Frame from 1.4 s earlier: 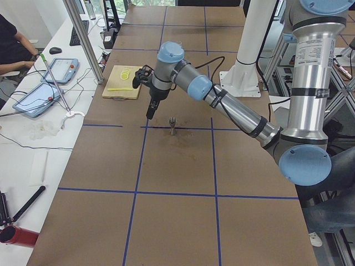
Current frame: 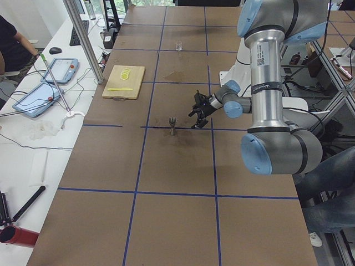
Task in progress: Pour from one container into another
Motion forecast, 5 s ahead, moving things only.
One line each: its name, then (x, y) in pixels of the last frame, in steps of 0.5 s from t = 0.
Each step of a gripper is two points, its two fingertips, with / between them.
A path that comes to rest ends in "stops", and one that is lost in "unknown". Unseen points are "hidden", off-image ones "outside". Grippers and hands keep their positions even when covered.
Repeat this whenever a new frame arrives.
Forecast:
steel jigger: (172, 126) (172, 126) (172, 126) (172, 126) (172, 126) (172, 126) (172, 126) (172, 126) (171, 121) (170, 112) (169, 103)
robot's left gripper: (191, 129)/(189, 117) (185, 130)/(183, 119) (179, 132)/(177, 121) (173, 136)/(170, 126) (172, 134)/(169, 125) (171, 134)/(169, 125) (170, 133)/(168, 125) (169, 132)/(168, 126) (168, 130)/(167, 128) (166, 116)/(166, 114) (164, 104)/(164, 102)
robot's right gripper: (174, 5)/(176, 2) (174, 7)/(176, 4) (176, 10)/(178, 6) (177, 12)/(179, 9) (178, 13)/(180, 9) (180, 14)/(181, 9) (180, 17)/(182, 12) (180, 21)/(182, 16) (181, 23)/(182, 18) (181, 28)/(182, 22) (181, 36)/(181, 30)

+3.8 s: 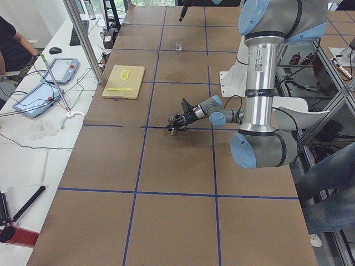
steel jigger: (172, 125) (171, 116) (169, 107) (168, 100) stops
robot's left gripper: (169, 130)/(168, 128) (168, 123)/(167, 121) (165, 108)/(165, 105) (164, 103)/(164, 100) stops
robot's right gripper: (180, 22)/(182, 17) (181, 25)/(182, 20) (181, 32)/(181, 27) (182, 39)/(182, 33) (181, 45)/(181, 39) (180, 49)/(180, 42) (178, 51)/(178, 44) (178, 51)/(177, 44) (177, 50)/(177, 45) (176, 50)/(176, 46) (174, 47)/(174, 44)

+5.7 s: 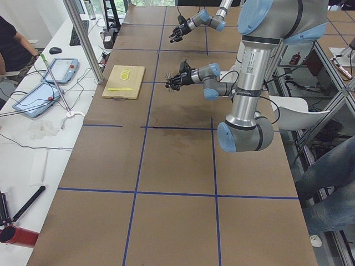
steel jigger: (169, 82) (175, 71) (177, 67) (179, 64) (178, 63) (177, 63) (177, 62) stops
robot's left gripper: (167, 85)/(167, 83) (172, 74)/(174, 72) (176, 69)/(178, 67) (177, 67)/(179, 65) (176, 67)/(178, 66) (175, 66)/(178, 65) (175, 64)/(177, 63) stops
robot's right gripper: (170, 42)/(169, 38) (167, 42)/(165, 38) (165, 43)/(162, 39) (166, 45)/(162, 41) (171, 47)/(167, 42) (172, 48)/(168, 43) (172, 49)/(167, 44) (172, 49)/(167, 44) (170, 48)/(165, 43) stops

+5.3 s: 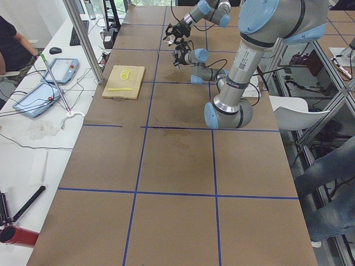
steel jigger: (176, 59) (176, 59) (176, 59) (176, 59) (176, 59) (176, 59) (176, 60) (175, 60) (173, 60) (171, 61) (163, 69)
small clear glass: (170, 40) (170, 39) (171, 40) (171, 40) (171, 39) (170, 39) (170, 39) (169, 38) (166, 34) (163, 31) (166, 29)
robot's left gripper: (174, 62)/(176, 61) (174, 63)/(176, 61) (174, 63)/(176, 62) (174, 63)/(176, 62) (174, 63)/(176, 62) (174, 63)/(176, 62) (174, 63)/(176, 62) (173, 63)/(175, 61) (171, 62)/(174, 61) (169, 63)/(171, 62) (164, 68)/(166, 66)
robot's right gripper: (169, 46)/(164, 41) (168, 45)/(163, 40) (169, 46)/(164, 41) (169, 45)/(164, 40) (168, 43)/(163, 39) (168, 44)/(164, 39) (169, 45)/(164, 39) (168, 44)/(163, 37) (163, 38)/(158, 31) (162, 36)/(159, 30) (166, 33)/(163, 27)

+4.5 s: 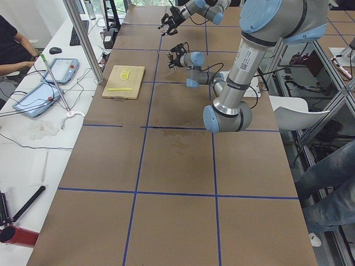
steel jigger: (171, 61) (163, 69) (156, 77) (151, 91) (154, 102) (159, 111) (164, 120) (168, 123) (172, 124) stops
small clear glass: (163, 31) (166, 29) (168, 27) (171, 26) (172, 27) (172, 28) (172, 29) (173, 31) (175, 33) stops
robot's left gripper: (169, 63)/(171, 62) (165, 68)/(167, 66) (155, 79)/(156, 77) (148, 96)/(149, 94) (149, 113)/(150, 110) (153, 124)/(154, 121) (163, 126)/(163, 123) (167, 126)/(167, 124) (170, 127)/(170, 124) (170, 126)/(171, 123) (171, 128)/(172, 121)
robot's right gripper: (162, 36)/(159, 30) (166, 33)/(163, 28) (167, 30)/(165, 26) (169, 29)/(169, 26) (169, 28)/(170, 26) (169, 30)/(171, 27) (169, 31)/(171, 29) (171, 34)/(172, 32) (172, 35)/(174, 33) stops

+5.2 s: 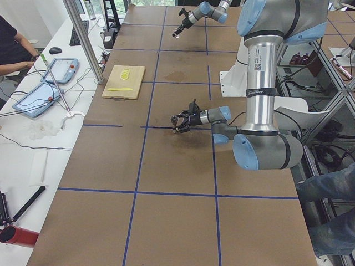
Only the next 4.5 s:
small clear glass: (176, 35) (177, 36) (177, 37) (178, 39) (180, 43) (181, 47) stops
robot's left gripper: (173, 128)/(175, 118) (177, 129)/(181, 119) (182, 133)/(187, 122) (187, 131)/(193, 120) (191, 128)/(197, 116) (190, 127)/(196, 115) (188, 127)/(195, 115) (188, 127)/(194, 115) (188, 126)/(194, 113) (189, 122)/(195, 109)
robot's right gripper: (173, 37)/(174, 34) (174, 37)/(175, 35) (174, 38)/(175, 36) (175, 39)/(176, 37) (177, 45)/(178, 43) (179, 48)/(180, 45) (178, 47)/(179, 44) (179, 48)/(181, 42) (180, 48)/(181, 43) (184, 46)/(185, 40)

